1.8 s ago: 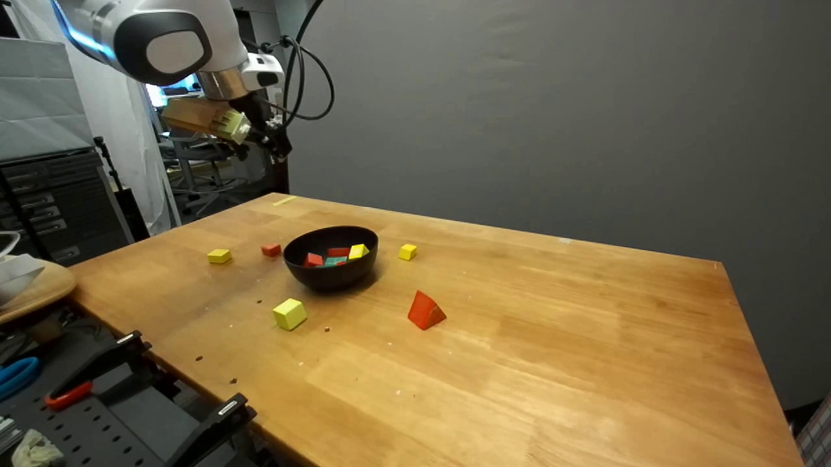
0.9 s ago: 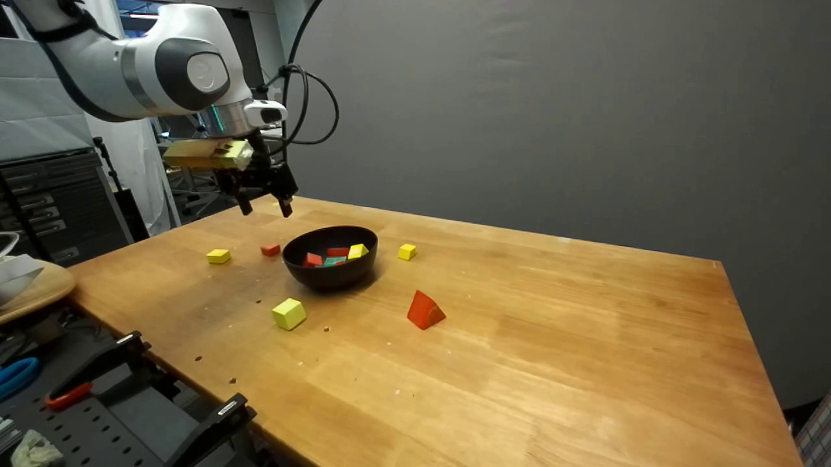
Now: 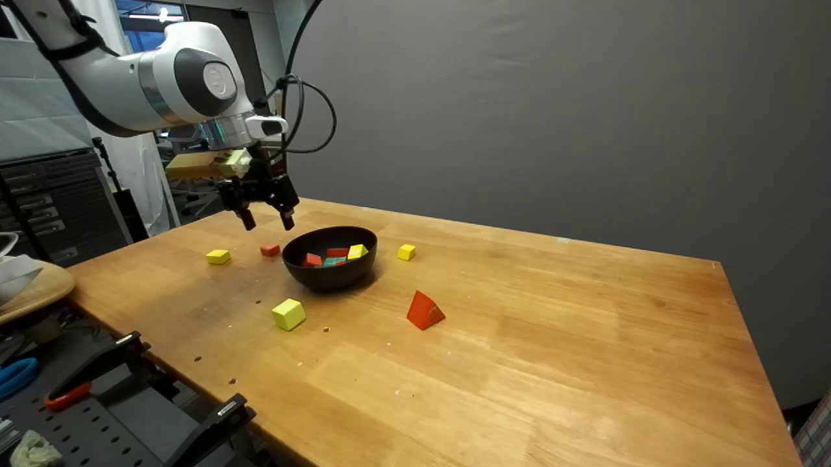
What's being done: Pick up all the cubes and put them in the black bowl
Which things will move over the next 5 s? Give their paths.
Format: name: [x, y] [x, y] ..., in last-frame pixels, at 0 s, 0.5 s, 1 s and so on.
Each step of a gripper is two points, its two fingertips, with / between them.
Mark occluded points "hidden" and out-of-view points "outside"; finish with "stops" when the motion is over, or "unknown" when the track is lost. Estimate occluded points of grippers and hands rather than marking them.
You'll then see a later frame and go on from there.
small red block: [270, 250] [270, 250] [270, 250] [271, 246] [274, 240] [299, 217] [325, 223] [343, 252] stops
gripper: [289, 228]/[252, 229] [290, 239]/[254, 239] [287, 245]/[253, 244] [279, 255]/[258, 253] [281, 247]/[269, 245] [319, 204]/[306, 207] [327, 218]/[311, 221] [311, 203]/[276, 207] [255, 173]/[217, 185] [229, 197]/[187, 206] [205, 229]/[159, 232]

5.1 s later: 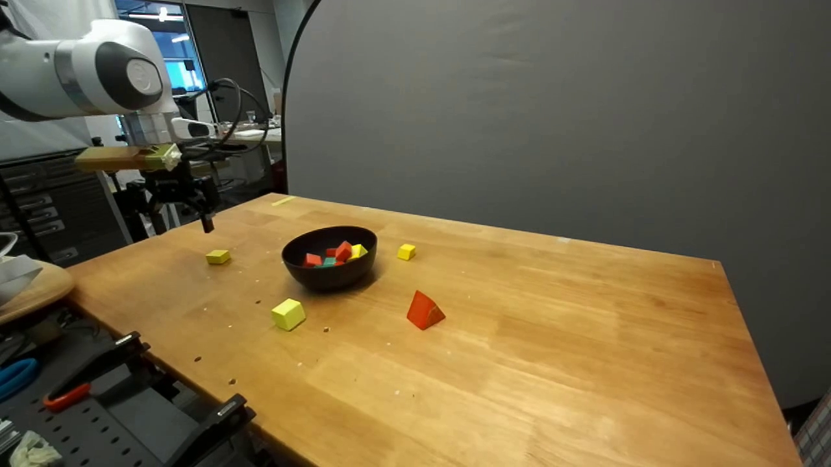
flat yellow block: [218, 257] [218, 257] [217, 257] [210, 252] [219, 234] [255, 218] [287, 237] [303, 264] stops
gripper: [208, 230]/[163, 233] [225, 242]/[186, 242] [230, 252]/[200, 254] [223, 257]/[207, 258] [228, 232]/[211, 235] [271, 212]/[257, 218] [301, 231]/[288, 234] [298, 219]/[270, 226] [291, 203]/[266, 212] [300, 214]/[279, 212] [382, 237]/[352, 222]

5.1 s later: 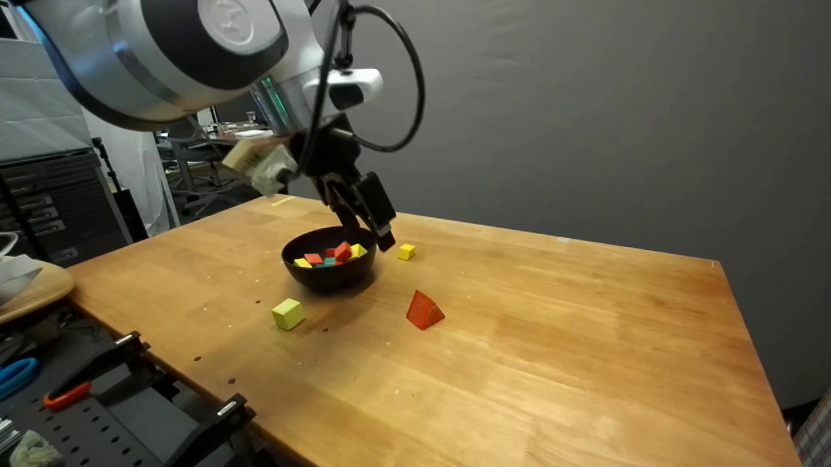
red triangular block: [425, 310] [425, 310] [425, 310] [425, 310] [425, 310] [425, 311] [419, 278] [381, 230] [330, 227] [318, 249] [318, 249]
gripper: [388, 247]/[354, 232] [378, 292]/[342, 274] [383, 298]/[345, 274] [387, 297]/[350, 271] [413, 301]/[378, 274] [438, 326]/[407, 297] [428, 311]/[413, 296] [378, 220]/[363, 212] [338, 231]/[325, 219] [350, 226]/[330, 206] [320, 237]/[291, 217]

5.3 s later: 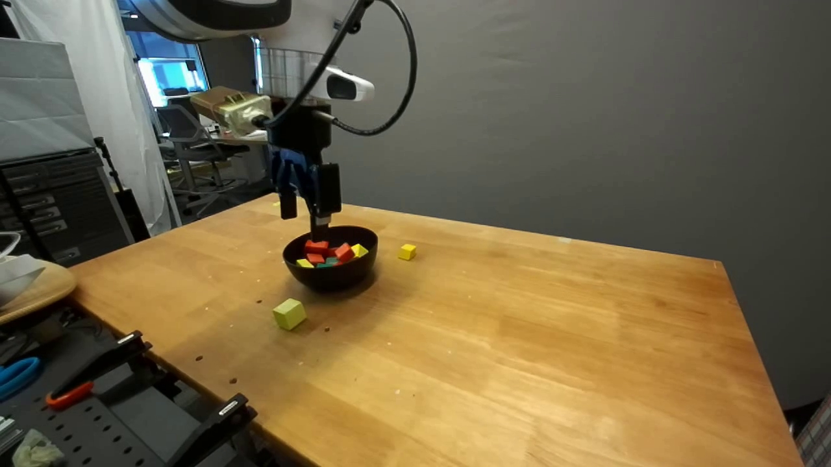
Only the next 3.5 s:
yellow-green cube: [288, 314] [288, 314] [288, 314] [288, 314] [293, 309] [307, 263] [314, 223] [316, 249]
gripper: [320, 241]/[290, 221] [293, 270]/[254, 253] [307, 295]/[271, 278] [297, 326]/[266, 307] [293, 331]/[281, 322] [314, 280]/[301, 276] [309, 218]/[297, 216] [318, 234]/[297, 226]

